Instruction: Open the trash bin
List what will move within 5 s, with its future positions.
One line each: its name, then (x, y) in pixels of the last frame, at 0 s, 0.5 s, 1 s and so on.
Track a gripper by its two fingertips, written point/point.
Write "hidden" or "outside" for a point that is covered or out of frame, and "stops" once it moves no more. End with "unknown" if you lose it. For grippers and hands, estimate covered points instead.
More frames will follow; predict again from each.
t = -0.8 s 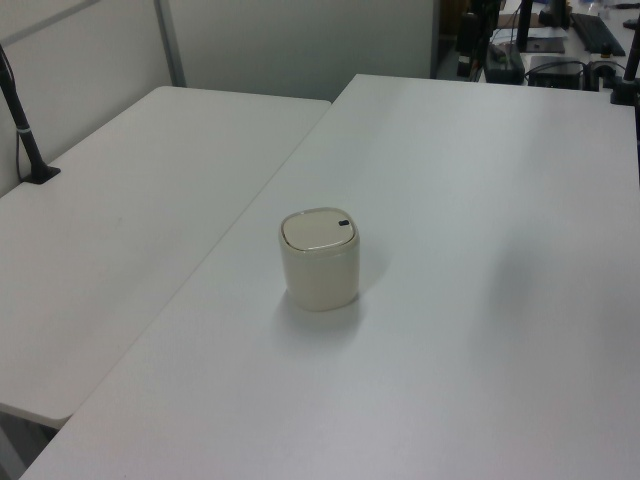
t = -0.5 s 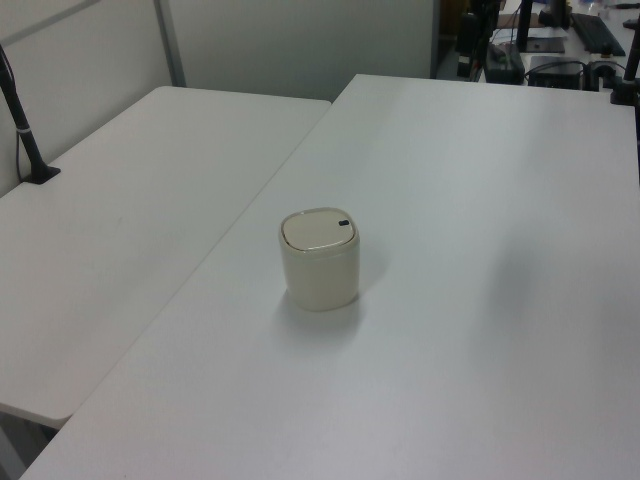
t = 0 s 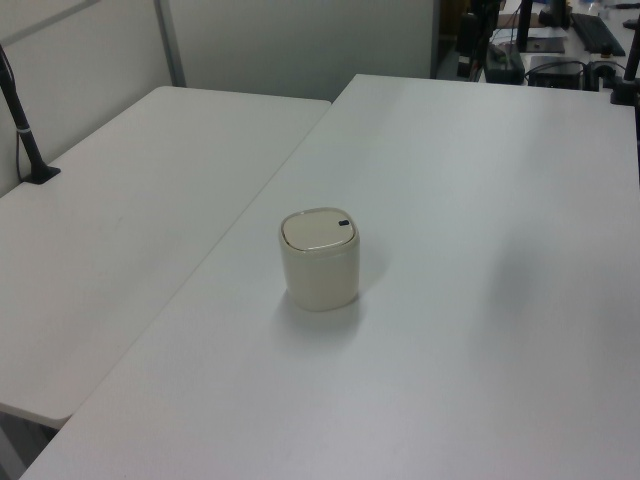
gripper: (479, 61)/(463, 77) (478, 61)/(463, 77) (473, 67)/(465, 84) (440, 79)/(435, 88) (400, 110)/(400, 110) (367, 148)/(367, 148) (350, 186)/(350, 186) (347, 209)/(347, 209) (342, 219)/(342, 219) (340, 221)/(340, 222) (336, 195)/(336, 195)

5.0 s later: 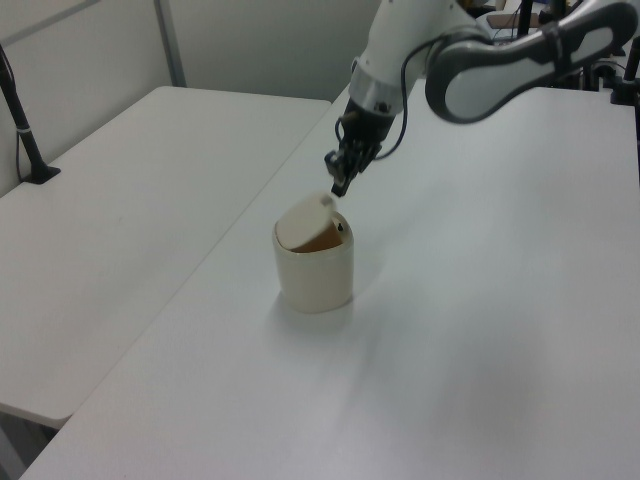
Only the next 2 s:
gripper: (337, 195)/(336, 195) (394, 126)/(377, 133) (461, 72)/(436, 84) (483, 66)/(466, 80) (481, 62)/(468, 76)

